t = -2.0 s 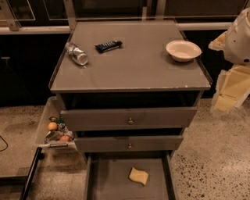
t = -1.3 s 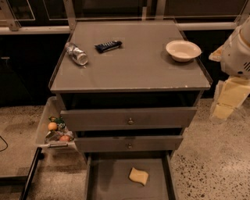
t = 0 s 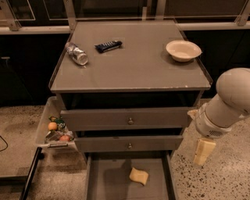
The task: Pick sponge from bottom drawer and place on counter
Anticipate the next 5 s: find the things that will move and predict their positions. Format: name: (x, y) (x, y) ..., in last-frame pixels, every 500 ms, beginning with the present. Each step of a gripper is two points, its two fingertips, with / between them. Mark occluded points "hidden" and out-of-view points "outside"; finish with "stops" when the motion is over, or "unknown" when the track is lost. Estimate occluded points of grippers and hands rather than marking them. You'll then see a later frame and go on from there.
robot gripper: (187, 113)/(197, 165) (185, 117)/(193, 168) (177, 130)/(181, 177) (171, 137)/(172, 184) (170, 140)/(170, 185) (165, 148)/(166, 189) (161, 154)/(162, 194) (159, 157)/(159, 195) (157, 159)/(156, 196) (150, 165)/(149, 198) (146, 166)/(145, 198)

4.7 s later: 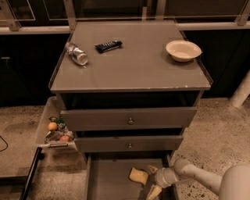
yellow sponge: (139, 176) (139, 176) (139, 176) (139, 176) (138, 177) (138, 177) (137, 178) (137, 178) (139, 179) (144, 175) (153, 171)
robot gripper: (148, 166)/(148, 198) (145, 166)/(144, 198) (143, 165)/(141, 197) (141, 168)/(139, 194) (140, 169)/(138, 191) (139, 171)/(138, 188) (139, 173)/(138, 186) (139, 173)/(138, 186) (141, 173)/(140, 187) (146, 169)/(146, 183) (155, 164)/(155, 180)

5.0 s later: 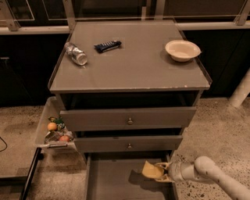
yellow sponge: (153, 171) (155, 170) (157, 170) (157, 167) (161, 154) (166, 137) (167, 133) (167, 132) (167, 122) (168, 110) (168, 96)
robot gripper: (155, 164)/(155, 180) (157, 163)/(157, 179) (159, 162)/(159, 179) (158, 159)/(160, 176) (161, 146)/(164, 163) (166, 129)/(170, 147) (168, 124)/(171, 143) (168, 124)/(171, 143) (169, 114)/(171, 133) (170, 100)/(172, 121) (169, 85)/(172, 108)

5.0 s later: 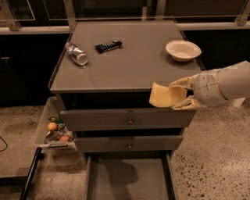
yellow sponge: (168, 96) (167, 96) (159, 84) (144, 67) (136, 58) (136, 54) (136, 57) (134, 61) (133, 63) (133, 63) (134, 65)
robot gripper: (169, 85)/(172, 108) (169, 85)/(171, 108) (160, 73)/(164, 96) (144, 56)/(151, 79) (137, 47)/(141, 68) (139, 45)/(140, 62) (140, 49)/(140, 65) (138, 54)/(138, 69) (137, 55)/(137, 70) (137, 55)/(137, 71) (137, 55)/(138, 76)

